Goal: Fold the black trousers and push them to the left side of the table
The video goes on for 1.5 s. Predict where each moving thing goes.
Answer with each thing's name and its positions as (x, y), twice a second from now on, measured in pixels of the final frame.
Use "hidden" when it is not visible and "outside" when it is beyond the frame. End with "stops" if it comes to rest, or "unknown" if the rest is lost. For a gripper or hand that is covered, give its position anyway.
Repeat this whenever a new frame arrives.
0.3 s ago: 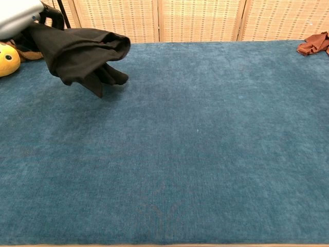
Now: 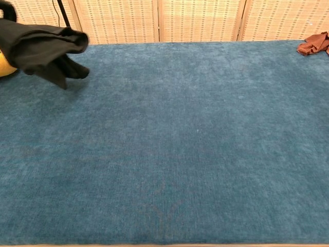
black trousers: (40, 52) (20, 84) (17, 97) (14, 107)

